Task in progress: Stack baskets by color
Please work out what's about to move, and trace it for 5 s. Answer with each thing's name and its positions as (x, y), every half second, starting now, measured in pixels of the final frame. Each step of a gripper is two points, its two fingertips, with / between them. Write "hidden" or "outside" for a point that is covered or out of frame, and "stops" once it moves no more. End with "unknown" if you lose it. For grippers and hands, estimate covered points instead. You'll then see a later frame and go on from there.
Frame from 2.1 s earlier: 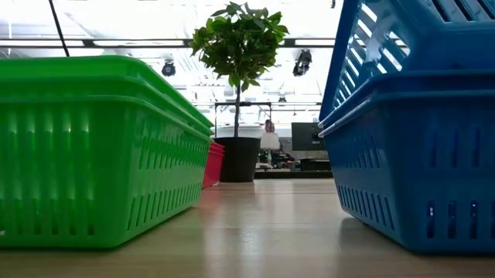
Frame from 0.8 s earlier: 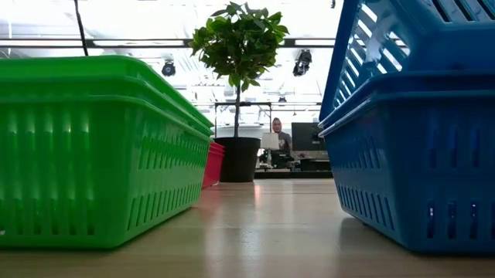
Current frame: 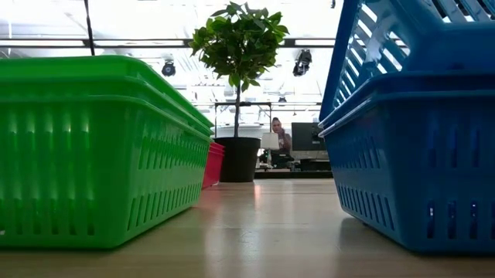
blue plastic basket: (425, 66) (425, 66) (425, 66) (425, 66) (433, 61) (443, 55) (447, 35) (447, 10) (443, 23) (439, 43) (438, 62)
pair of nested blue baskets: (425, 162) (425, 162) (425, 162) (425, 162) (432, 162) (441, 163) (442, 163) (442, 163) (442, 163) (442, 163) (437, 164)

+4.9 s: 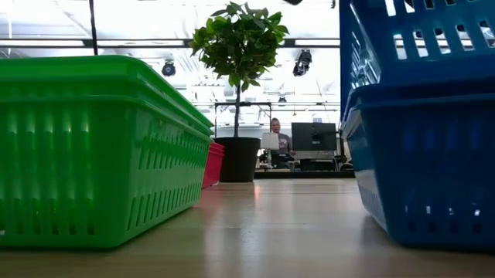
blue plastic basket: (438, 62) (439, 63) (439, 63) (441, 68) (447, 77) (444, 117) (440, 141) stops
left gripper: outside outside outside outside outside outside outside outside (161, 32)/(162, 37) (133, 48)/(135, 53) (129, 35)/(130, 40)
right gripper: outside outside (271, 11)/(285, 17) (274, 14)/(292, 23) (274, 9)/(294, 19) (241, 9)/(267, 19) (402, 0)/(406, 2) (395, 6)/(398, 7) (382, 20)/(384, 24) (405, 6)/(405, 11) (401, 29)/(402, 34)

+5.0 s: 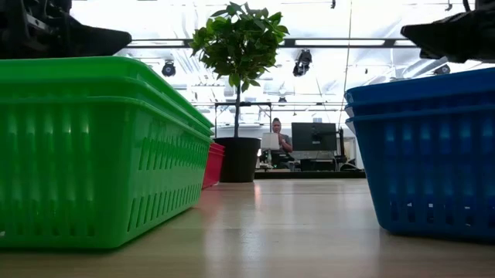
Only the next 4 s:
left gripper: (129, 35)/(130, 40) (126, 49)/(128, 53) (108, 72)/(113, 73) (87, 99)/(99, 99) (75, 121)/(92, 121) (73, 139)/(90, 139) (73, 146)/(90, 146) stops
right gripper: (401, 29)/(402, 34) (394, 41)/(395, 46) stops

